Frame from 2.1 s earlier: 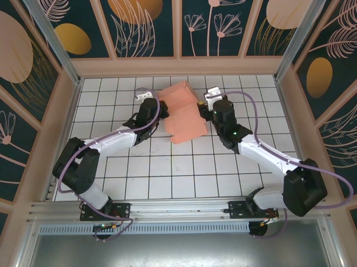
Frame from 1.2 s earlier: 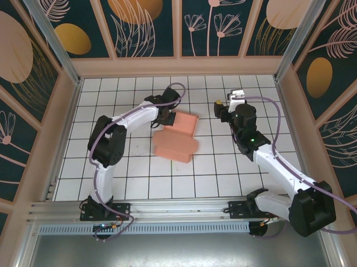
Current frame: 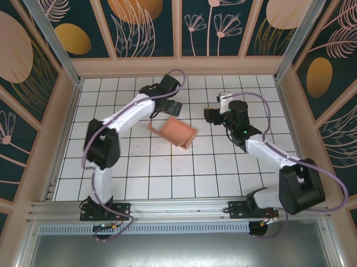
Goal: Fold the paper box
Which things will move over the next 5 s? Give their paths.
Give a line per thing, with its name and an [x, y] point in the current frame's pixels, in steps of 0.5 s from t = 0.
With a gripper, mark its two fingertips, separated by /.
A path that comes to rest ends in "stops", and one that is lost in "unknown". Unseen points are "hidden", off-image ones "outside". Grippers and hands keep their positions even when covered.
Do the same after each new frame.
pink paper box: [176, 133] [176, 133] [176, 133] [175, 133] [166, 135] [163, 135] [178, 131] [181, 131] stops
robot's left gripper: [156, 104]/[175, 109] [132, 97]/[153, 95] [137, 96]/[158, 95] [135, 104]/[155, 100] [115, 133]/[130, 123] [138, 137]/[149, 131] [173, 118]/[182, 116] [154, 110]/[169, 108] [120, 114]/[140, 110] [124, 119]/[144, 118] [127, 120]/[146, 120]
robot's right gripper: [207, 109]/[220, 106] [179, 121]/[190, 116] [205, 118]/[217, 117] [211, 118]/[223, 118] [192, 130]/[198, 128] [180, 136]/[188, 131] [206, 120]/[215, 118] [208, 119]/[219, 116] [198, 121]/[206, 111] [195, 120]/[196, 111] [197, 117]/[197, 114]

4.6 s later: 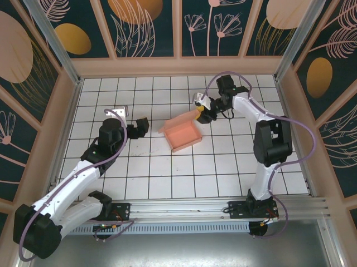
pink paper box: [182, 131] [183, 131] [183, 129] [181, 127] [182, 127] [183, 128] [183, 125] [185, 119] [187, 117] [188, 120] [187, 127]
robot's left gripper: [124, 118]/[144, 118] [127, 120]/[147, 121] [136, 118]/[155, 121] [152, 111]/[166, 119] [158, 120]/[166, 125] [160, 126]/[162, 127] [163, 124]/[163, 124] [168, 112]/[168, 112] [174, 109]/[174, 109] [173, 110]/[173, 110] [173, 120]/[173, 120]
robot's right gripper: [195, 119]/[196, 113] [197, 116]/[197, 113] [196, 114]/[196, 114] [196, 114]/[196, 114] [197, 113]/[197, 113] [197, 113]/[197, 113] [198, 111]/[198, 111] [201, 110]/[201, 110] [205, 111]/[205, 111] [203, 111]/[203, 111] [203, 123]/[203, 123]

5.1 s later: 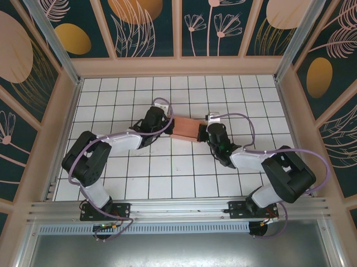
robot's left gripper: [172, 121]/[172, 121] [171, 125]/[171, 125] [169, 125]/[169, 125] [169, 126]/[170, 126] [160, 132]/[171, 134] [153, 120]/[167, 119] [168, 131]/[176, 129] [174, 129]/[179, 128] [177, 128]/[177, 128] [176, 128]/[176, 128] [174, 127]/[174, 127]
robot's right gripper: [202, 124]/[202, 124] [201, 126]/[201, 126] [199, 125]/[212, 122] [201, 108]/[214, 108] [194, 121]/[206, 121] [195, 132]/[207, 131] [202, 124]/[214, 124] [204, 121]/[214, 123] [206, 124]/[214, 129] [202, 127]/[208, 132] [202, 124]/[206, 129]

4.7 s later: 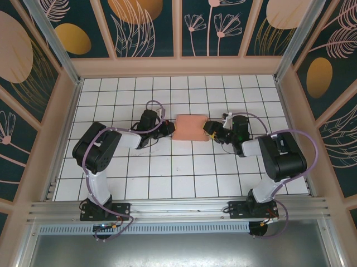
pink paper box: [190, 127] [191, 127] [191, 127] [193, 123] [197, 116] [198, 116] [200, 117] [201, 118] [198, 123] [194, 132] [194, 139]
robot's left gripper: [175, 127]/[175, 127] [175, 128]/[175, 128] [176, 128]/[176, 128] [169, 130]/[177, 128] [172, 112]/[188, 125] [182, 119]/[190, 131] [185, 118]/[190, 125] [187, 120]/[190, 125] [182, 125]/[185, 131] [178, 136]/[181, 143] [178, 143]/[181, 149]
robot's right gripper: [202, 126]/[206, 131] [202, 125]/[208, 131] [201, 126]/[206, 131] [201, 124]/[203, 127] [207, 115]/[209, 117] [214, 114]/[215, 117] [213, 118]/[213, 121] [212, 116]/[213, 121] [226, 110]/[233, 114] [222, 116]/[236, 112] [206, 127]/[211, 122]

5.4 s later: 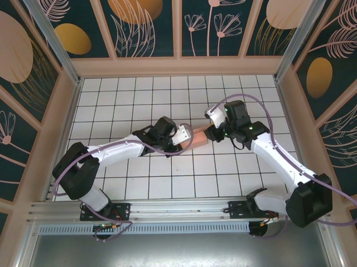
robot's left gripper: [178, 142]/[181, 148] [179, 140]/[182, 147] [180, 139]/[183, 145] [180, 138]/[184, 145] [179, 129]/[189, 143] [171, 125]/[184, 131] [172, 133]/[179, 134] [176, 133]/[177, 133] [178, 133]/[178, 133] [180, 130]/[180, 130] [181, 131]/[181, 131]
robot's right gripper: [205, 131]/[209, 127] [207, 128]/[207, 128] [208, 126]/[208, 126] [208, 126]/[208, 126] [211, 130]/[211, 130] [212, 129]/[212, 129] [212, 129]/[212, 129] [212, 129]/[212, 129] [212, 128]/[212, 128] [214, 128]/[214, 128] [214, 135]/[214, 135]

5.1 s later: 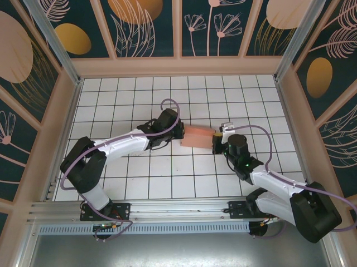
pink paper box: [198, 137] [199, 136] [200, 135] [201, 135] [202, 135] [203, 134] [204, 133] stops
robot's left gripper: [182, 130]/[182, 130] [184, 130]/[184, 130] [185, 131]/[186, 130] [178, 130]/[194, 130] [185, 132]/[191, 131] [189, 131]/[191, 130] stops
robot's right gripper: [214, 135]/[214, 135] [208, 127]/[222, 124] [209, 126]/[222, 127] [210, 129]/[222, 130] [211, 132]/[222, 132] [207, 125]/[222, 126] [219, 127]/[233, 130] [211, 128]/[227, 128] [216, 126]/[229, 130] [216, 116]/[227, 118] [213, 122]/[217, 123]

